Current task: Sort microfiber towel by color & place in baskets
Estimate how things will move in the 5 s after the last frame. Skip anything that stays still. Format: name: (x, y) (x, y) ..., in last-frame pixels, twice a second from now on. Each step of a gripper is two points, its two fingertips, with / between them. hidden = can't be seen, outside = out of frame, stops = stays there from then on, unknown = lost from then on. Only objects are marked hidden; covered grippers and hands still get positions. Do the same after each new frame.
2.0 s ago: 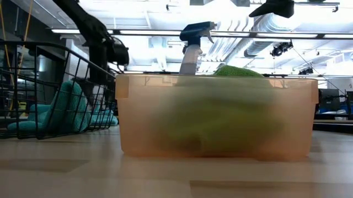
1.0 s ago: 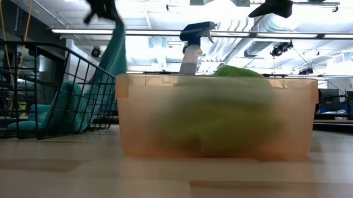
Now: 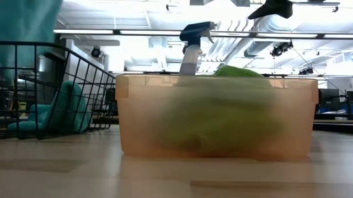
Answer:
teal microfiber towel: (26, 34) (97, 56) (63, 70) (39, 98) (41, 100) (43, 102) stops
teal microfiber towel with white tag: hidden hidden hidden hidden hidden hidden hidden hidden hidden (350, 92) (320, 10)
green microfiber towel: hidden hidden hidden hidden hidden hidden hidden hidden hidden (346, 112) (319, 58)
robot's left gripper: outside outside outside (38, 37)/(38, 37) (64, 61)/(63, 61) (59, 62)/(48, 52) (124, 4)/outside (142, 2)/outside (144, 0)/outside outside outside
robot's right gripper: outside/(249, 18) outside/(250, 18) outside/(249, 18) outside/(249, 19) (236, 2)/(245, 27) outside/(252, 17) outside/(336, 19) outside outside outside outside

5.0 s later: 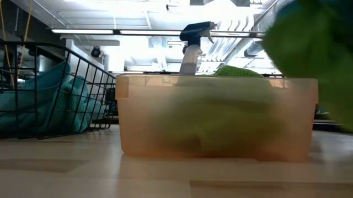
teal microfiber towel with white tag: (320, 10) hidden hidden hidden hidden hidden (284, 2) hidden hidden hidden (110, 12)
green microfiber towel: (319, 58) (324, 91) (325, 123) stops

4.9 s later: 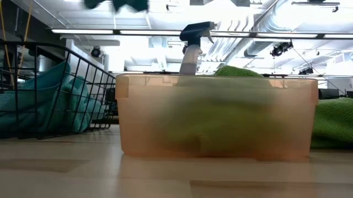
teal microfiber towel: (44, 103) (48, 106) (52, 108) stops
teal microfiber towel with white tag: (119, 4) (77, 46) (36, 88) (28, 101) (28, 105) stops
green microfiber towel: (325, 123) (325, 123) (325, 123) (325, 123) (325, 123) (323, 93) (306, 69) (268, 53) (249, 57) (242, 73) (235, 90)
green microfiber towel: (221, 114) (221, 114) (221, 114) (221, 114) (221, 114) (221, 114) (221, 114) (221, 114) (221, 116) (222, 119) (223, 123)
robot's left gripper: outside (66, 72)/(66, 72) (66, 98)/(64, 96) (74, 61)/(70, 51) (131, 3)/outside outside outside outside outside outside outside
robot's right gripper: outside outside outside (292, 1)/(287, 23) outside/(339, 107) outside outside outside (204, 27)/(204, 27) (185, 37)/(186, 37) (204, 85)/(204, 85)

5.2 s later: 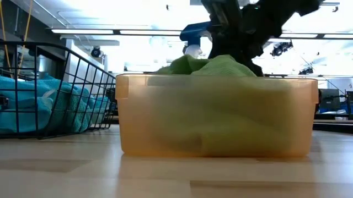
green microfiber towel: (233, 96) (234, 103) (247, 98) stops
translucent orange plastic bin: (216, 117) (212, 116) (232, 115) stops
green microfiber towel: (223, 124) (222, 127) (238, 128) stops
robot's left gripper: outside outside outside outside outside (94, 17)/(94, 17) (91, 18)/(91, 18) (92, 23)/(92, 23) (92, 23)/(92, 23) (92, 23)/(92, 23) (94, 33)/(94, 33)
robot's right gripper: (200, 81)/(200, 81) (188, 100)/(190, 103) (203, 51)/(195, 69) (221, 25)/(204, 45) (264, 23)/(262, 30) (278, 3)/(278, 4) outside (271, 30)/(271, 30) (282, 41)/(282, 41) (286, 38)/(286, 38) (292, 31)/(292, 31)

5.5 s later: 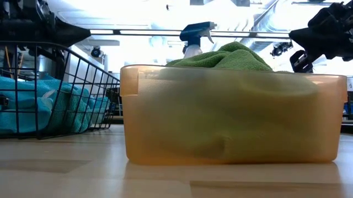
robot's left gripper: (91, 33)/(91, 33) (92, 42)/(92, 42) stops

